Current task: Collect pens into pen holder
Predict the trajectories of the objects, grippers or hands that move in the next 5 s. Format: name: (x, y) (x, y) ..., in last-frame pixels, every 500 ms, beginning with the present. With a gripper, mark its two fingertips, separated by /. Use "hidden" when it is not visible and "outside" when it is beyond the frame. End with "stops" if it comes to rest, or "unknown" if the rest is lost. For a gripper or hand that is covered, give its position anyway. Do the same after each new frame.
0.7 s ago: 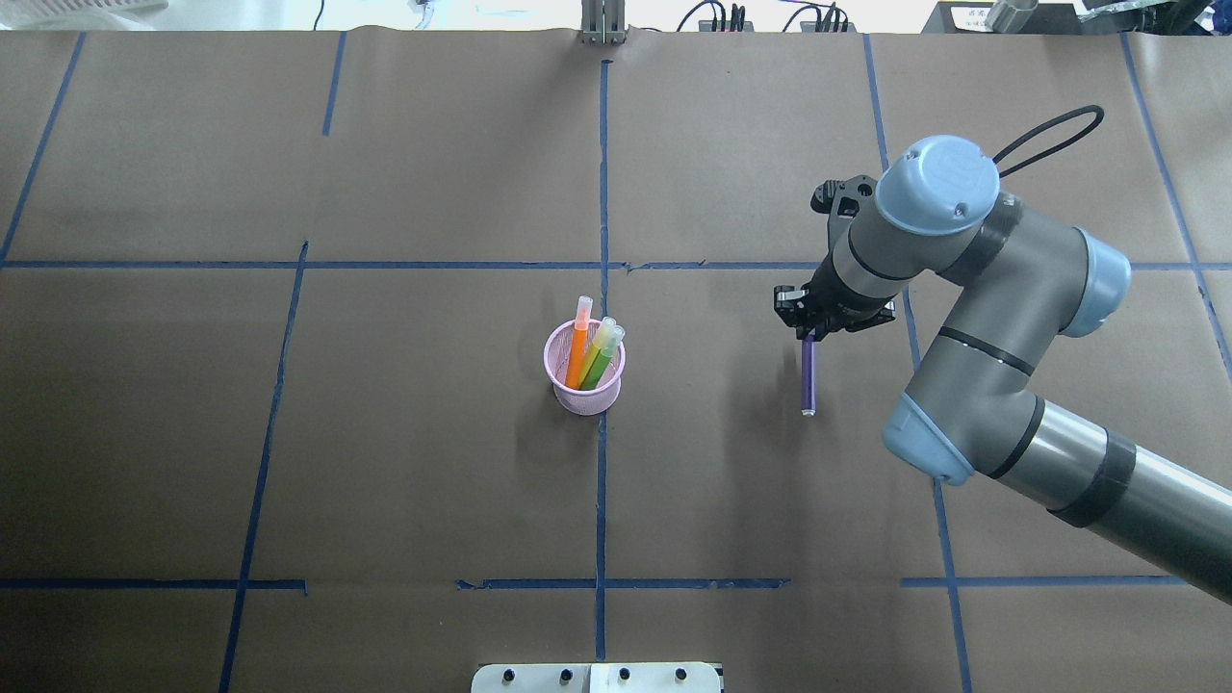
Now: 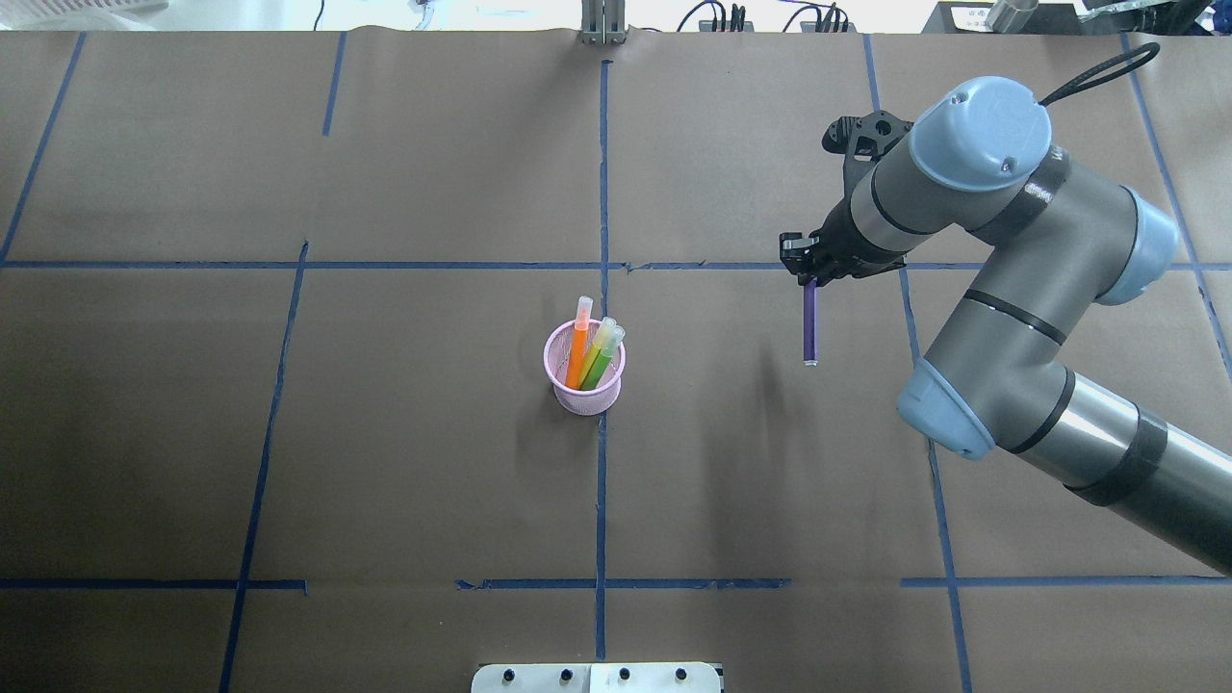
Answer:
purple highlighter pen: (810, 316) (781, 252) (712, 223) (665, 210) (627, 246) hidden hidden hidden hidden (565, 359) (562, 358)
robot's right gripper: (801, 277)/(815, 277) (780, 220)/(794, 220) (709, 188)/(723, 187) (650, 173)/(666, 170) (608, 215)/(624, 211) (573, 270)/(589, 265) (559, 279)/(574, 275) (564, 288)/(578, 284) (551, 291)/(590, 281) (548, 252)/(630, 233) (711, 181)/(791, 172)

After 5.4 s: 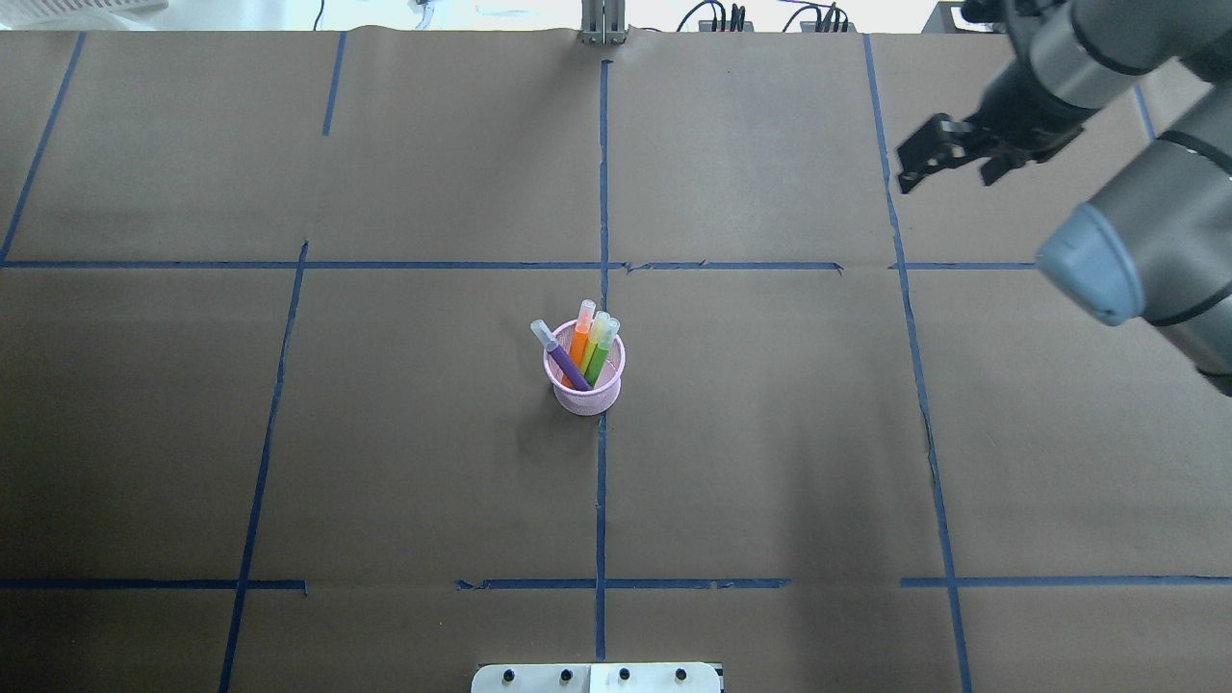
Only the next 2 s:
robot's right gripper: (903, 186)/(979, 178) (1127, 212)/(1197, 191) outside outside outside

